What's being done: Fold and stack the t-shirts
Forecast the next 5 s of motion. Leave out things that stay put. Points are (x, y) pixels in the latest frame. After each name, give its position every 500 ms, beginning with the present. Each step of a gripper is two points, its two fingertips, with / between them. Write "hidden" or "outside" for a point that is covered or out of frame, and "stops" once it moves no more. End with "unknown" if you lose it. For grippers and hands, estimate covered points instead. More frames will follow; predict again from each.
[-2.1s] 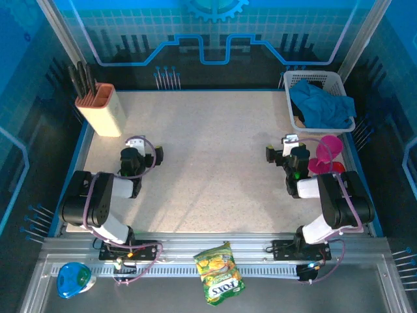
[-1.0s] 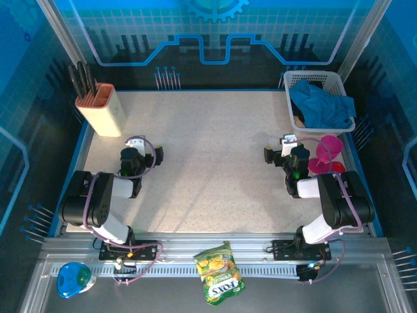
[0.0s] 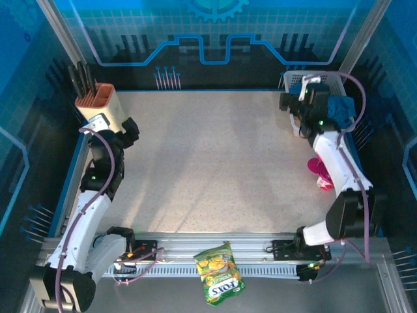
blue t-shirt: (321, 106) (321, 106) (320, 106) (316, 101) (291, 88) (228, 125) (205, 156) (217, 161) (230, 163) stops
robot's left gripper: (103, 133)/(127, 121) (128, 143)/(153, 136) (149, 134)/(174, 133) (148, 131)/(175, 131) (146, 130)/(173, 130) (131, 132)/(160, 131) (123, 137)/(153, 136) (127, 136)/(157, 136) (157, 152)/(182, 154) (182, 177)/(204, 183) (195, 176)/(196, 176)
robot's right gripper: (287, 96)/(313, 97) (303, 91)/(323, 95) (308, 105)/(317, 108) (319, 89)/(320, 89) (281, 46)/(282, 46) (223, 100)/(224, 100) (190, 146)/(190, 145) (237, 137)/(237, 138) (260, 151)/(272, 159) (243, 172)/(264, 175) (226, 182)/(246, 186)

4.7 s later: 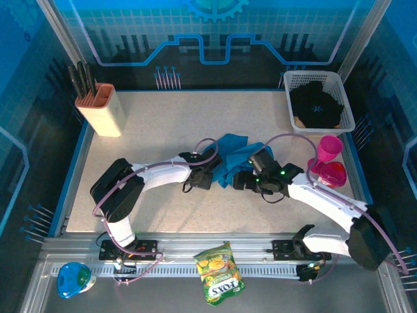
blue t-shirt: (230, 163) (231, 160) (222, 160) (214, 161) (207, 165) (205, 166) (205, 166) (205, 168) stops
robot's left gripper: (186, 177)/(203, 182) (194, 175)/(194, 175) (193, 173)/(193, 173) (176, 162)/(177, 162) (153, 137)/(153, 137) (163, 145)/(184, 149) (150, 147)/(176, 147) (166, 153)/(186, 152) (177, 166)/(185, 165) stops
robot's right gripper: (237, 183)/(257, 186) (221, 180)/(239, 184) (231, 175)/(237, 176) (249, 158)/(250, 158) (272, 133)/(273, 133) (268, 157)/(281, 159) (232, 152)/(248, 151) (205, 151)/(218, 149) (216, 159)/(227, 158) (222, 135)/(233, 135) (222, 141)/(226, 141)

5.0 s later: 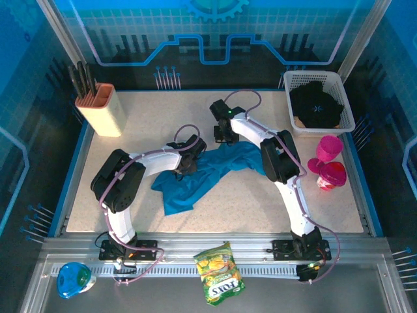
blue t-shirt: (206, 170) (206, 170) (214, 171) (220, 173) (223, 177) (223, 177) (225, 177) (227, 175) (233, 171) stops
robot's left gripper: (178, 168)/(186, 167) (180, 168)/(186, 167) (183, 159)/(188, 159) (183, 151)/(188, 151) (177, 135)/(198, 136) (149, 181)/(170, 176) (164, 180)/(173, 178) (165, 172)/(165, 172) (184, 167)/(186, 167) (188, 173)/(208, 183) (155, 189)/(173, 186)
robot's right gripper: (223, 141)/(225, 141) (225, 137)/(225, 137) (236, 159)/(236, 159) (251, 213)/(252, 213) (247, 196)/(265, 197) (259, 161)/(277, 162) (260, 148)/(277, 149) (243, 144)/(247, 143) (254, 134)/(254, 134) (269, 143)/(273, 143) (256, 157)/(257, 157)

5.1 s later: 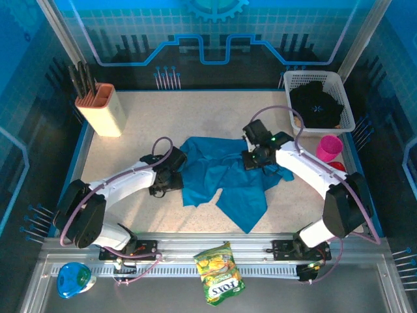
blue t-shirt: (234, 173) (234, 173) (234, 173) (233, 173) (232, 173) (232, 171) (234, 168) (233, 168) (233, 167) (232, 167) (226, 168)
robot's left gripper: (158, 188)/(176, 185) (168, 180)/(180, 177) (172, 177)/(178, 175) (176, 173)/(176, 173) (166, 159)/(167, 159) (167, 153)/(171, 153) (165, 163)/(183, 163) (191, 197)/(206, 195) (197, 198)/(197, 198) (158, 173)/(158, 173) (127, 181)/(127, 181)
robot's right gripper: (250, 163)/(250, 163) (238, 179)/(238, 178) (230, 182)/(233, 181) (208, 190)/(221, 187) (221, 184)/(221, 184) (237, 176)/(237, 176) (243, 165)/(243, 165) (236, 165)/(241, 164) (237, 169)/(252, 166) (248, 196)/(260, 196) (256, 204)/(262, 204)

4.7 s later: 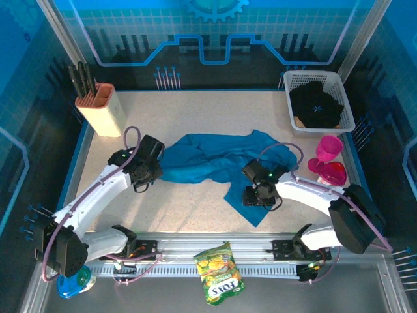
blue t-shirt: (231, 166) (222, 170) (214, 172) (214, 173) (214, 173) (214, 172) (214, 168) (212, 163) stops
robot's left gripper: (149, 175)/(150, 175) (128, 182)/(129, 182) (135, 206)/(146, 196) (139, 174)/(161, 162) (159, 145)/(181, 143) (169, 150)/(169, 150) (164, 139)/(165, 139) (156, 142)/(156, 142) (146, 138)/(154, 137) (177, 135)/(200, 138) (205, 173)/(222, 180)
robot's right gripper: (248, 202)/(260, 202) (260, 201)/(262, 201) (271, 192)/(276, 193) (257, 147)/(273, 147) (242, 134)/(252, 133) (240, 136)/(242, 136) (244, 110)/(244, 110) (218, 102)/(222, 99) (245, 122)/(259, 119) (266, 155)/(275, 154) (268, 153)/(269, 153)

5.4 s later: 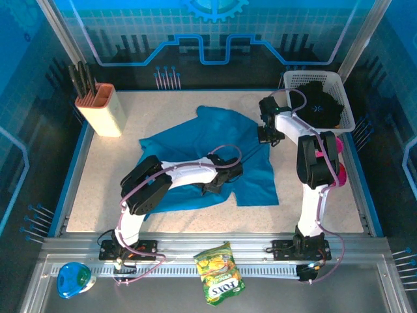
blue t-shirt: (208, 164) (208, 164) (208, 164) (209, 165) (210, 165) (211, 165) (216, 165) (223, 167) (223, 167) (223, 167) (216, 162)
robot's left gripper: (191, 180)/(209, 186) (197, 172)/(218, 181) (190, 152)/(215, 158) (146, 169)/(171, 167) (137, 173)/(160, 165) (134, 169)/(157, 160) (129, 172)/(152, 161) (136, 159)/(153, 150) (147, 149)/(159, 143) (155, 142)/(155, 142) (145, 116)/(145, 116)
robot's right gripper: (268, 141)/(269, 141) (267, 143)/(275, 142) (267, 162)/(269, 163) (279, 178)/(279, 178) (283, 177)/(290, 179) (262, 149)/(274, 149) (280, 153)/(281, 153) (287, 161)/(295, 160) (285, 160)/(294, 159) (282, 165)/(291, 164) (275, 170)/(284, 169)

